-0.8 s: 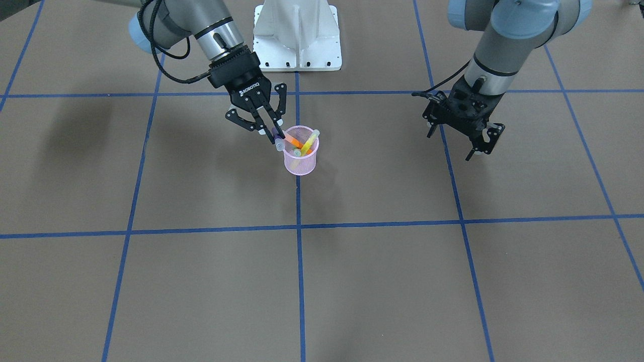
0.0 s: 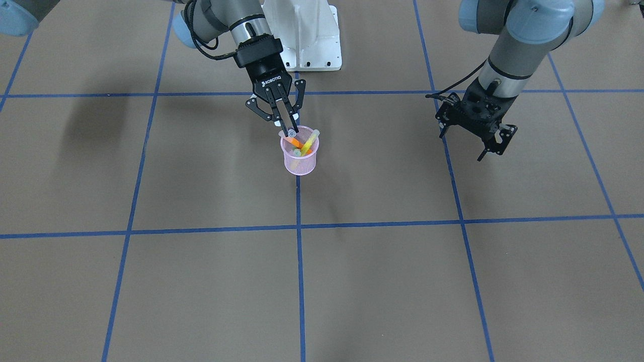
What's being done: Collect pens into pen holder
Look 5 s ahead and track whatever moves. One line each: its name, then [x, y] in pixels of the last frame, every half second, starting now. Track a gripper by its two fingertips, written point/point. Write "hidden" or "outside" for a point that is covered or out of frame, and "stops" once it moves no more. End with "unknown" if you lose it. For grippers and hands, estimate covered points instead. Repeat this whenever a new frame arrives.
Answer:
purple highlighter pen: [289, 125] [292, 126] [295, 130] [298, 139] [300, 147] [300, 149] stops
robot's left gripper: [478, 158]/[443, 137] [478, 158]/[443, 137] [478, 159]/[443, 137] [478, 159]/[444, 138] [478, 159]/[444, 138] [477, 158]/[442, 138] [480, 155]/[442, 141] [509, 151]/[470, 145] [577, 132]/[538, 126] outside/[616, 99] outside
robot's right gripper: [297, 137]/[289, 140] [298, 138]/[291, 141] [300, 135]/[293, 138] [301, 135]/[294, 137] [307, 131]/[294, 136] [327, 117]/[291, 132] [305, 152]/[266, 168] [206, 195]/[161, 207] [63, 213]/[8, 229] outside outside

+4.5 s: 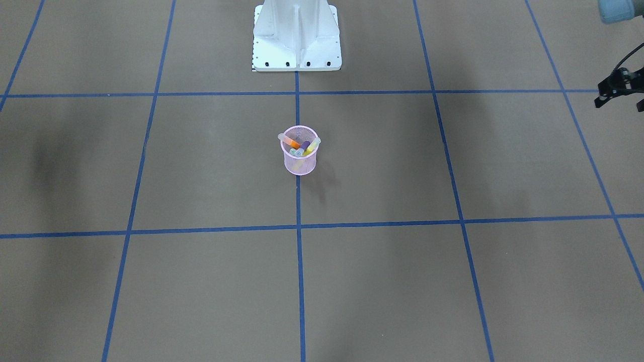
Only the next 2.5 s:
robot's left gripper: outside/[620, 98] outside outside outside stops

